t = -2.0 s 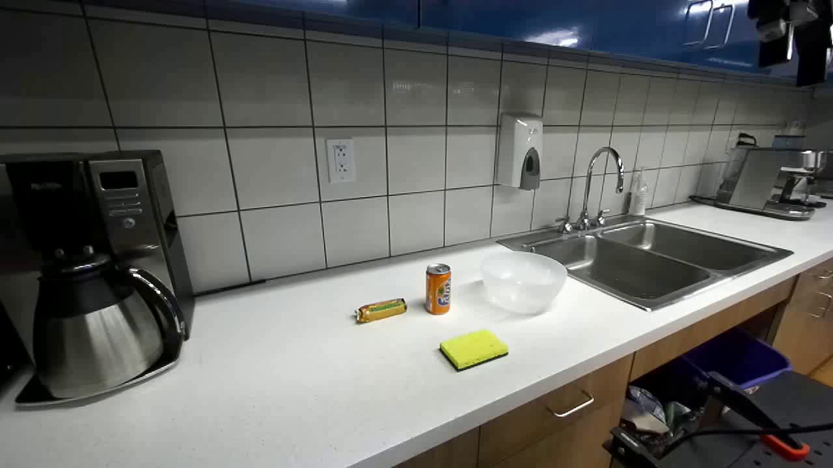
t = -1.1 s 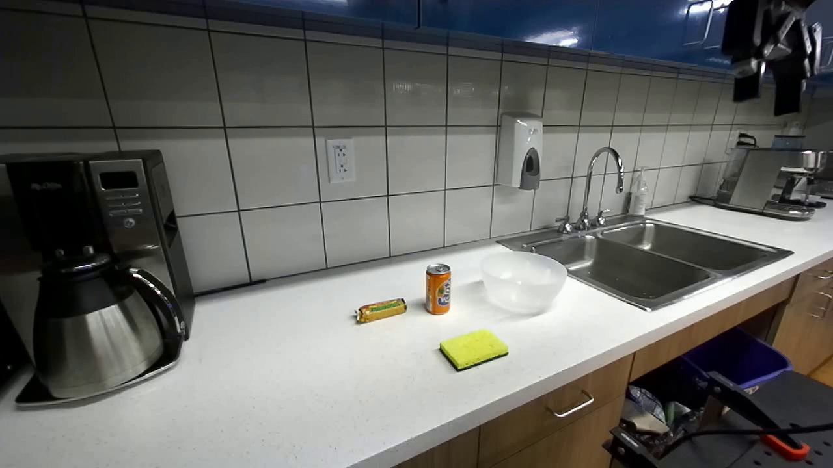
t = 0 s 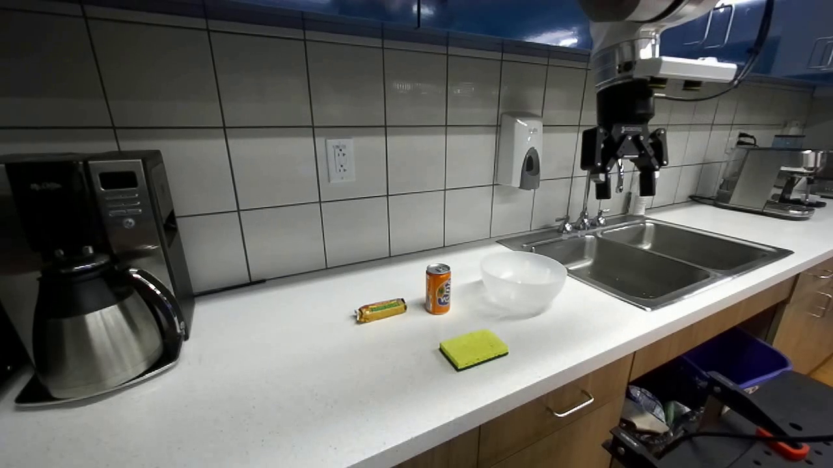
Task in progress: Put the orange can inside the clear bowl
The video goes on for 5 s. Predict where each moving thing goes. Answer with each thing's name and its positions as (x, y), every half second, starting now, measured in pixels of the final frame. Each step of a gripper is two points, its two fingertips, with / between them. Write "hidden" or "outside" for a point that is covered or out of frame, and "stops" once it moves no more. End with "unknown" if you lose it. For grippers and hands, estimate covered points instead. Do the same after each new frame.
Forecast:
gripper: (644, 197)/(606, 200) (583, 210)/(545, 216) (541, 225)/(500, 229) (509, 238)/(471, 242) (483, 247)/(447, 251) (465, 254)/(430, 259) (460, 260)/(425, 266) (460, 260)/(426, 265) (460, 262)/(425, 268) (461, 269)/(427, 275) (462, 278)/(428, 285)

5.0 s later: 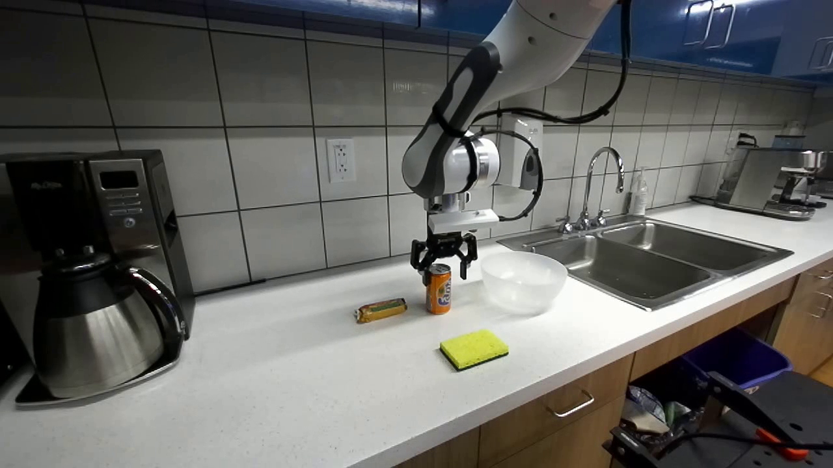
orange soda can: (439, 289) (438, 288) (440, 281) (443, 273) (461, 259) (486, 246) (518, 239) (537, 240) (528, 256) (518, 271) (514, 279)
gripper: (462, 278)/(428, 285) (450, 281)/(427, 286) (446, 275)/(424, 279) (454, 266)/(431, 270) (468, 260)/(444, 263) (500, 238)/(474, 238) (545, 226)/(519, 225) (550, 241)/(524, 240) (532, 255)/(508, 255) (528, 269)/(503, 270) (532, 271)/(500, 272)

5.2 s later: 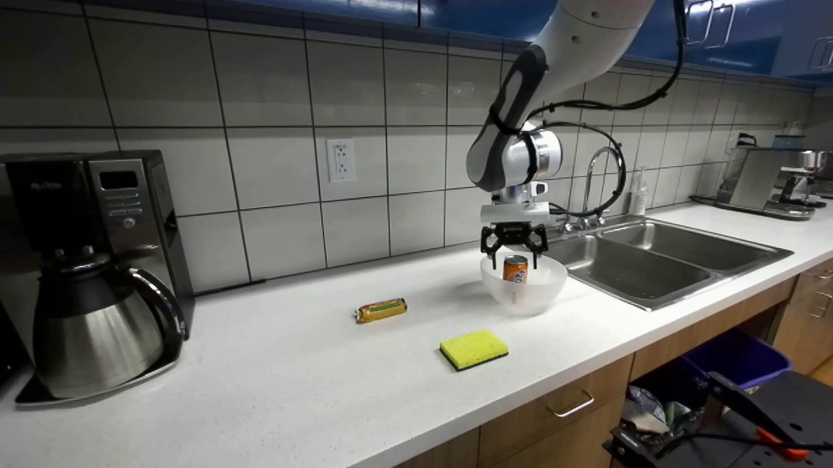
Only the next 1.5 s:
gripper: (534, 267)/(497, 269) (535, 253)/(498, 253) (542, 248)/(502, 248) (547, 262)/(502, 262)

